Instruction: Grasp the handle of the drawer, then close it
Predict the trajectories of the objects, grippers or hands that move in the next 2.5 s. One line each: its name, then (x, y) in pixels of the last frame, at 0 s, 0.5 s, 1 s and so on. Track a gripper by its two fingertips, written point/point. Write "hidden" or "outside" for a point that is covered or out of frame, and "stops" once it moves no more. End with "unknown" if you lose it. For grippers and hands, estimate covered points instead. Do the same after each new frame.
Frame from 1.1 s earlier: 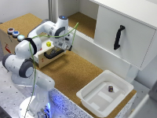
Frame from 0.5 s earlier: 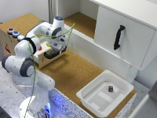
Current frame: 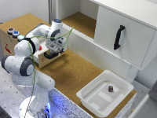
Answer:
wooden drawer with black handle: (48, 52) (48, 52) (48, 52) (48, 51) (46, 51) (45, 50)
yellow cube: hidden (49, 44) (49, 44) (48, 44) (47, 43) (46, 42)
gripper: (60, 52)/(53, 48) (61, 52)/(54, 48) (62, 53)/(55, 49) (62, 53)/(56, 49) (59, 51)/(58, 50) (56, 49)/(54, 48)

